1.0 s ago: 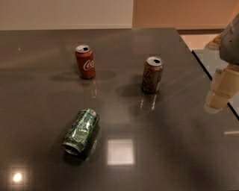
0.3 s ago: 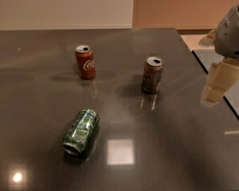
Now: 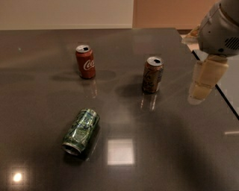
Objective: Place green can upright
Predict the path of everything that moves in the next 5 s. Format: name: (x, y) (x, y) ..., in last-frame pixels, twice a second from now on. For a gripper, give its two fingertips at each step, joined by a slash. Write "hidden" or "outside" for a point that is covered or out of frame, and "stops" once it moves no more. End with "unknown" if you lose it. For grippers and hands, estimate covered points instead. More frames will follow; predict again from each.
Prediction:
robot gripper: (183, 42)/(193, 103) (149, 45)/(169, 106) (118, 51)/(148, 109) (91, 60)/(132, 115) (69, 75)/(121, 123) (54, 94)/(116, 132) (48, 109)/(115, 138) (45, 121)/(115, 142) (46, 130)/(115, 145) (57, 136)/(106, 147) (66, 137)/(95, 145)

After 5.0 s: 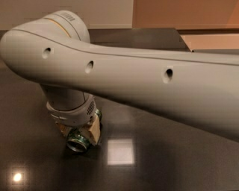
green can: (84, 130) (87, 116) (92, 104) (98, 95) (104, 98) (108, 101) (110, 105) (112, 109) (114, 113) (114, 116) (113, 117)
robot gripper: (66, 137)/(95, 145) (69, 119)/(94, 131) (74, 103)/(94, 118) (81, 92)/(94, 109) (89, 91)/(97, 109) (95, 92)/(100, 111) (99, 93)/(102, 115) (103, 95)/(104, 119) (106, 97)/(106, 122) (107, 100)/(105, 123) (109, 100)/(106, 122)

